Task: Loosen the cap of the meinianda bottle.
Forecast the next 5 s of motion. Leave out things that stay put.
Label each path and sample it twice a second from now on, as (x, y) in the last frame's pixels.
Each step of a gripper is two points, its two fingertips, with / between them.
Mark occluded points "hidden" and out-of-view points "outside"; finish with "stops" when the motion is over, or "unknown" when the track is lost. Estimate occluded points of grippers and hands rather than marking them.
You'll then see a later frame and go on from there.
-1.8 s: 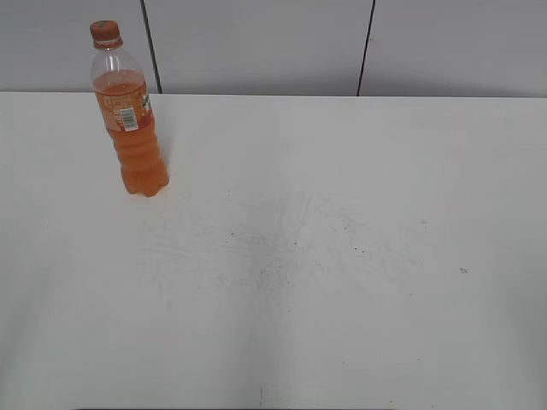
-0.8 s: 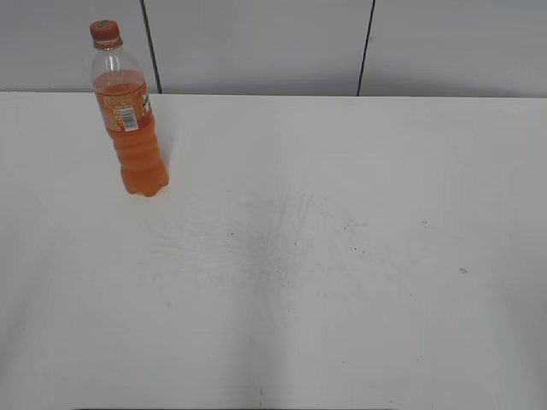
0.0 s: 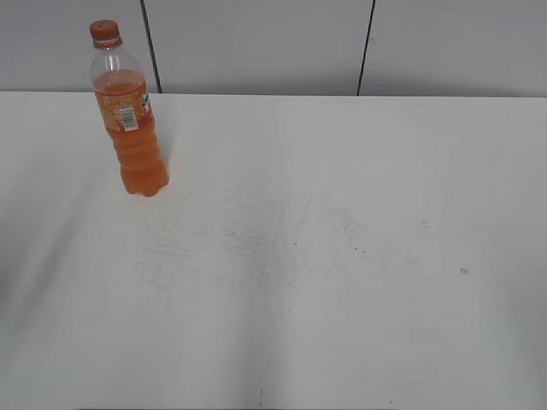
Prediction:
orange soda bottle: (130, 120) (130, 120) (130, 120) (130, 120) (130, 120) (129, 120) (127, 120) (129, 124) (159, 124) (223, 138) (264, 166)
orange bottle cap: (104, 31) (104, 31) (104, 31) (104, 31) (104, 31) (104, 30) (102, 31) (108, 34) (146, 28) (218, 34) (268, 65)
robot's left gripper: outside (39, 86)/(89, 108) (71, 93)/(110, 117) (90, 101)/(128, 125) (109, 107)/(142, 127) (136, 123)/(163, 143) (133, 127)/(151, 141) (139, 133)/(155, 148) (159, 124)/(173, 142) (238, 155)/(251, 177) (277, 175)/(290, 199)

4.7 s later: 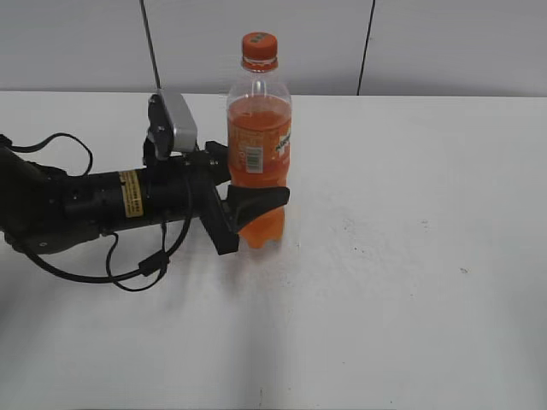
orange soda bottle: (260, 152) (266, 175) (265, 186) stops
orange bottle cap: (260, 46) (272, 78) (271, 93) (273, 94) (276, 96) (279, 97) (279, 97) (278, 97) stops
robot's left gripper: (271, 166)/(285, 190) (275, 192)/(287, 216) (274, 197)/(287, 222) (275, 197)/(287, 222) (277, 198)/(289, 223) (278, 200)/(290, 226) (279, 200)/(290, 226) (279, 200)/(290, 226) (278, 198)/(290, 223) stops
robot's right gripper: outside outside outside outside outside outside outside outside outside outside (506, 33)/outside

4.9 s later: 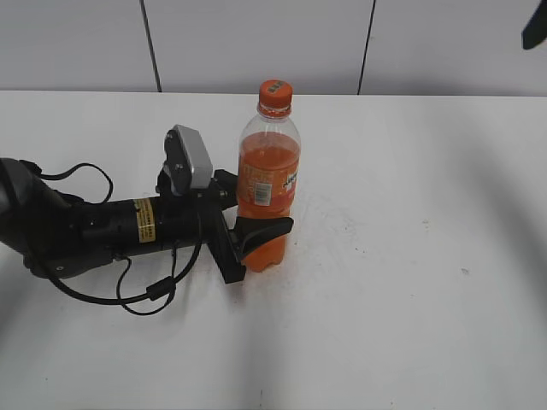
robot's right gripper: (529, 43)/outside (357, 26)/(403, 37) (264, 59)/(310, 68) (250, 77)/(296, 82) (247, 92)/(292, 95) (244, 93)/(289, 96) (241, 86)/(287, 89) (251, 95)/(296, 96) (253, 95)/(294, 96) (260, 97)/(284, 93) (261, 106)/(267, 87)

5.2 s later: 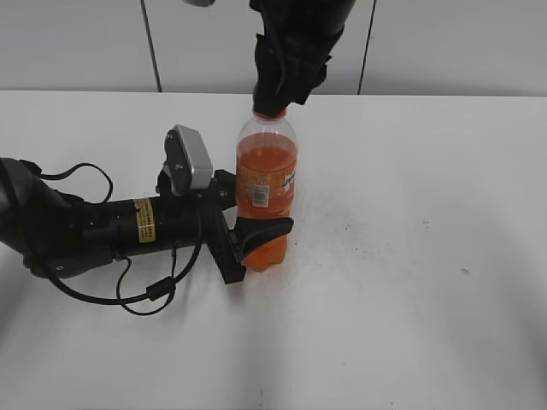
orange soda bottle: (266, 187) (267, 185) (268, 185) (266, 183) (265, 180) (264, 179) (264, 179) (259, 179) (250, 179) stops
orange bottle cap: (270, 97) (276, 92) (266, 49) (363, 112) (461, 175) (536, 232) (518, 260) (510, 263) stops
robot's left gripper: (277, 197)/(289, 222) (276, 196)/(288, 221) (276, 196)/(288, 220) (274, 193)/(287, 217) (273, 191)/(286, 215) (271, 190)/(285, 213) (271, 190)/(285, 213) (271, 189)/(285, 213) (271, 177)/(290, 208) (264, 177)/(285, 212) (250, 128)/(278, 161)
robot's right gripper: (270, 104)/(272, 84) (276, 101)/(274, 79) (268, 59)/(268, 36) (377, 61)/(394, 51) (511, 167)/(532, 167) (523, 234)/(544, 235) (513, 259)/(535, 260) (502, 260)/(545, 263) (517, 197)/outside (536, 158)/outside outside

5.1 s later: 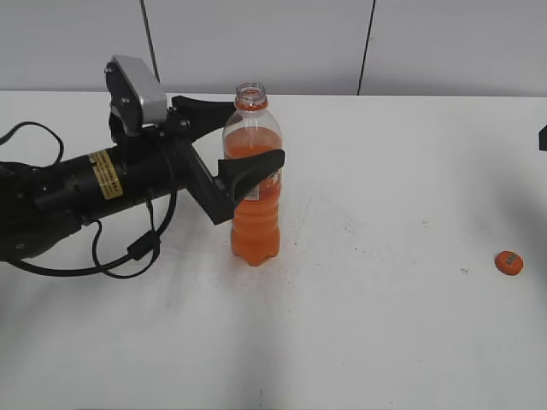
robot's left gripper: (250, 116)/(277, 151) (239, 38)/(272, 78) outside (17, 67)/(76, 88) outside outside outside outside outside outside outside

